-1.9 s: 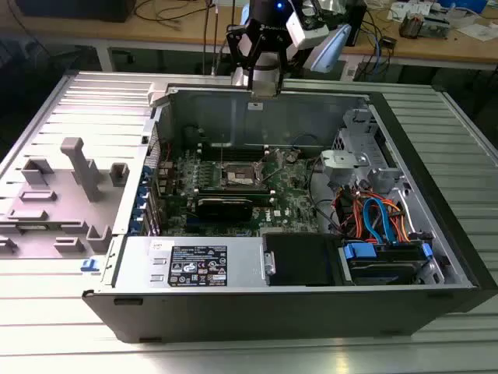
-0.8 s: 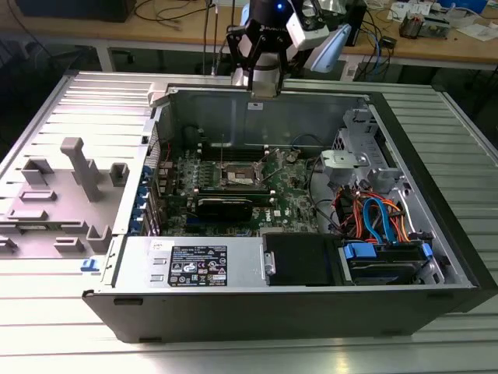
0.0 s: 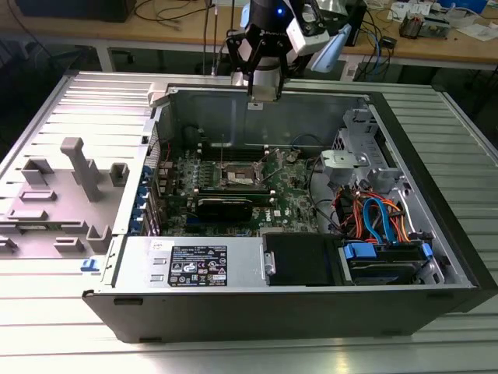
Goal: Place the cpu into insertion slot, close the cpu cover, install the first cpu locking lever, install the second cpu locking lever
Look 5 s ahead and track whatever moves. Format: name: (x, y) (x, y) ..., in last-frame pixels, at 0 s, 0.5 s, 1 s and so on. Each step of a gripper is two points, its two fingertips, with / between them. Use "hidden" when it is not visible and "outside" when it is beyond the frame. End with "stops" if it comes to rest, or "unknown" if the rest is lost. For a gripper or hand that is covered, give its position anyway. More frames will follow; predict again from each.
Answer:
silver CPU chip: (264, 93) (264, 97) (264, 101) (265, 104) (264, 108) (264, 112) (263, 117) (263, 123) (263, 128) (262, 132) (262, 136)
gripper: (276, 93)/(251, 92) (276, 97)/(251, 95) (276, 101)/(251, 99) (276, 104)/(251, 102) (276, 107)/(251, 106) (276, 112)/(251, 111) (275, 118)/(251, 116) (275, 123)/(250, 121) (275, 128)/(250, 126) (274, 132)/(250, 131) (274, 136)/(250, 135)

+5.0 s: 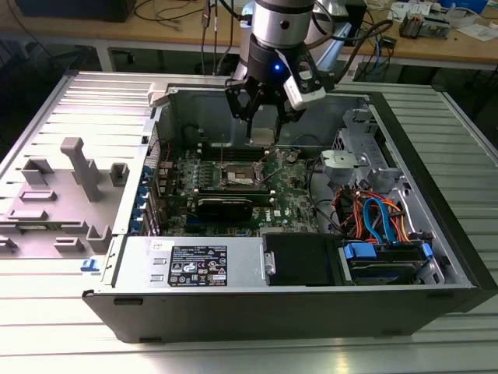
silver CPU chip: (262, 136) (262, 139) (262, 143) (261, 144) (261, 145) (261, 146) stops
gripper: (274, 136)/(250, 135) (274, 140)/(250, 138) (274, 143)/(250, 139) (274, 145)/(250, 140) (274, 147)/(251, 141) (274, 148)/(251, 142) (274, 149)/(251, 142) (273, 150)/(251, 142) (273, 151)/(252, 143) stops

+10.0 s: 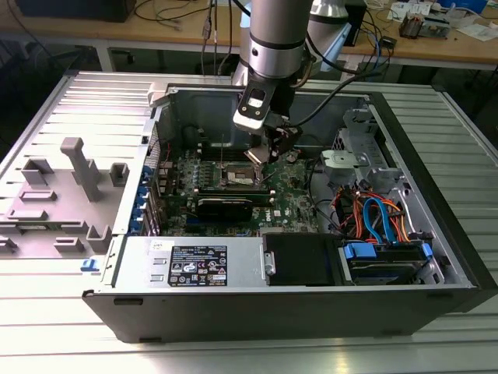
gripper: (271, 160)/(256, 147) (271, 160)/(256, 147) (270, 161)/(256, 147) (269, 161)/(255, 147) (265, 160)/(251, 146) (263, 162)/(251, 147) (262, 164)/(252, 149) stops

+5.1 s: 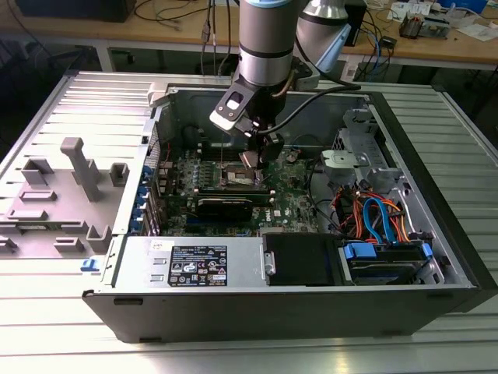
gripper: (261, 166)/(253, 151) (261, 166)/(253, 151) (260, 167)/(253, 152) (258, 169)/(252, 153) (255, 170)/(250, 154) (254, 170)/(249, 154) stops

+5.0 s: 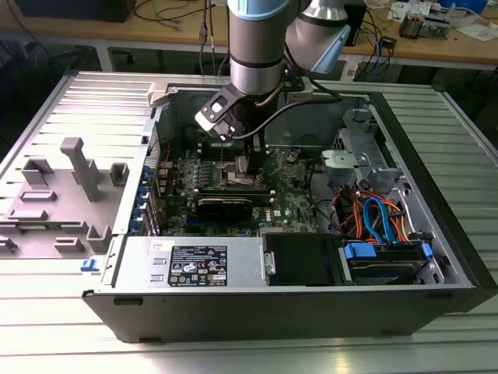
gripper: (252, 173)/(250, 157) (249, 173)/(248, 157) (247, 174)/(247, 158) (247, 176)/(247, 160) (247, 178)/(246, 162) (246, 179)/(245, 163) stops

